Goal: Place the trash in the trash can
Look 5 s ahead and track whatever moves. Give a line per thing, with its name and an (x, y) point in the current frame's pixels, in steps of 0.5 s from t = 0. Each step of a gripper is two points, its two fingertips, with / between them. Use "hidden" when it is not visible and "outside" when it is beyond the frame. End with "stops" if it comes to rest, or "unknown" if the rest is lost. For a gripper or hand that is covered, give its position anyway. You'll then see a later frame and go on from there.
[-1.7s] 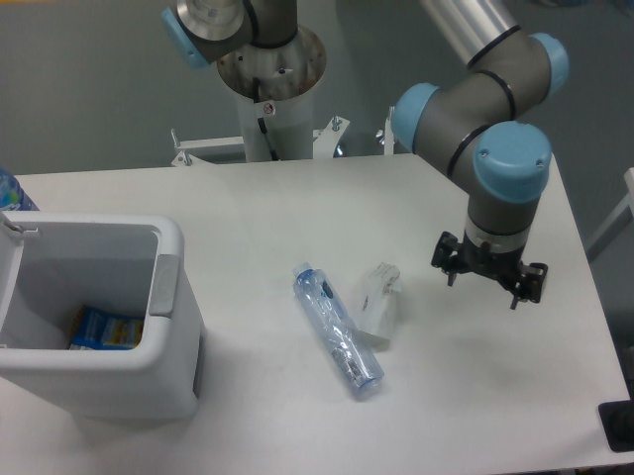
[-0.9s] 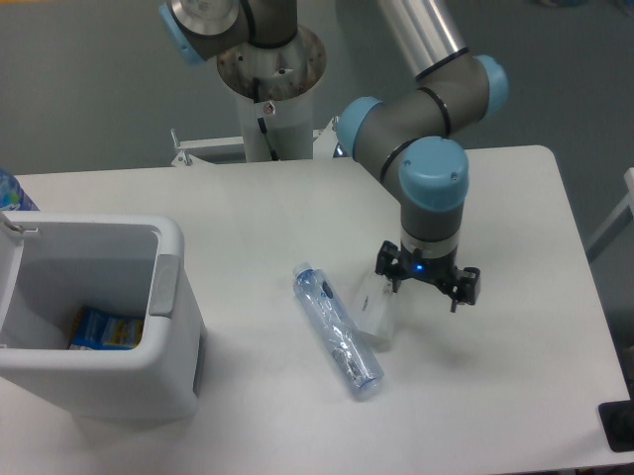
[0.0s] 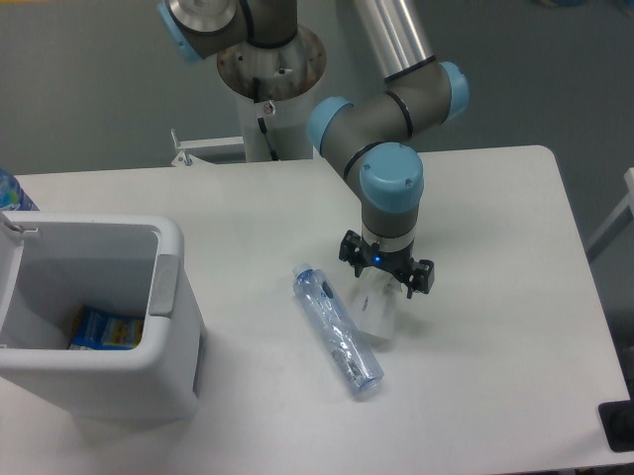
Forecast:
crumpled white wrapper: (379, 304) (379, 307) (384, 311) (389, 324) (389, 343) (384, 355) (306, 344) (192, 319) (100, 301) (102, 316) (95, 320)
gripper: (408, 291)/(360, 272) (395, 292)/(375, 283) (396, 292)/(379, 285) (416, 293)/(400, 287) (407, 318)/(394, 314) (396, 323)/(382, 320) (348, 318)/(331, 315) (211, 285)/(193, 278) (116, 266)/(83, 251) (142, 271)/(63, 234) (198, 287)/(118, 256)

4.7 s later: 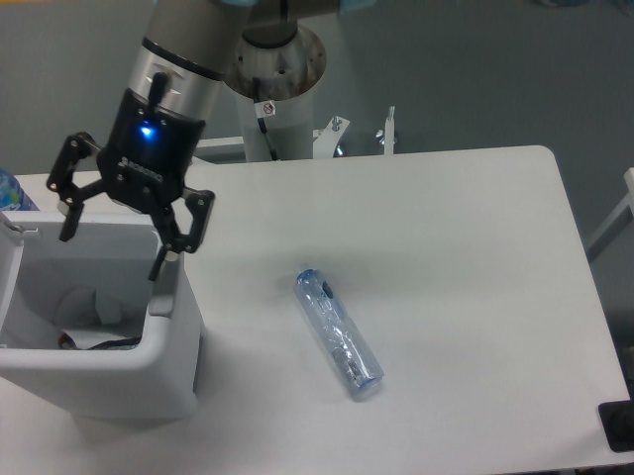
gripper: (148, 273)/(68, 236) (253, 310)/(173, 285) (385, 353)/(322, 348) (423, 367)/(366, 373) (417, 365)/(362, 375) (415, 360)/(361, 371) (400, 364)/(347, 375) (390, 367)/(338, 378) (382, 370)/(344, 379) (377, 372)/(351, 378) (385, 380)/(360, 386)

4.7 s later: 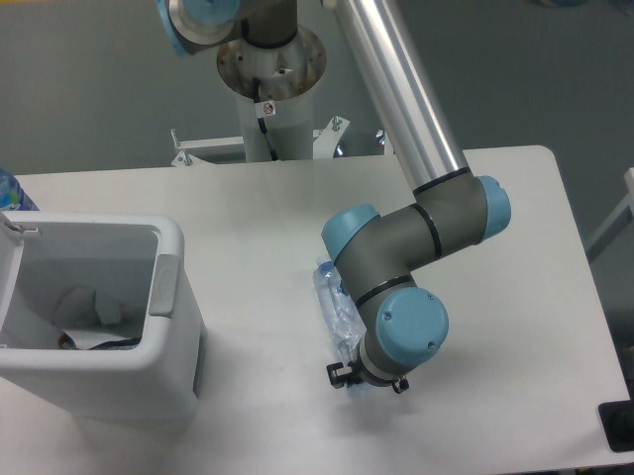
clear plastic bottle: (346, 327) (353, 339) (343, 353) (324, 351) (287, 328) (201, 305) (115, 296) (101, 304) (86, 313) (97, 306) (103, 299)
gripper: (376, 372)/(351, 378) (389, 386)/(363, 393) (385, 404)/(358, 412) (382, 385)/(349, 388) (353, 349)/(312, 343) (255, 311)/(207, 292) (138, 309)/(89, 287) (111, 318)/(65, 297) (100, 334)/(55, 313) (112, 358)/(42, 328) (137, 349)/(45, 307)

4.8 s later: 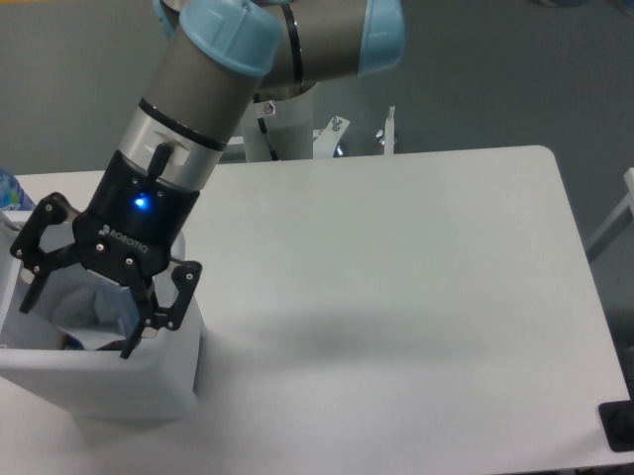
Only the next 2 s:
clear plastic bottle: (109, 299) (91, 300) (77, 301) stops
gripper: (121, 349)/(30, 307) (253, 354)/(160, 324) (449, 357)/(371, 349) (495, 358)/(427, 350) (497, 323)/(434, 309)

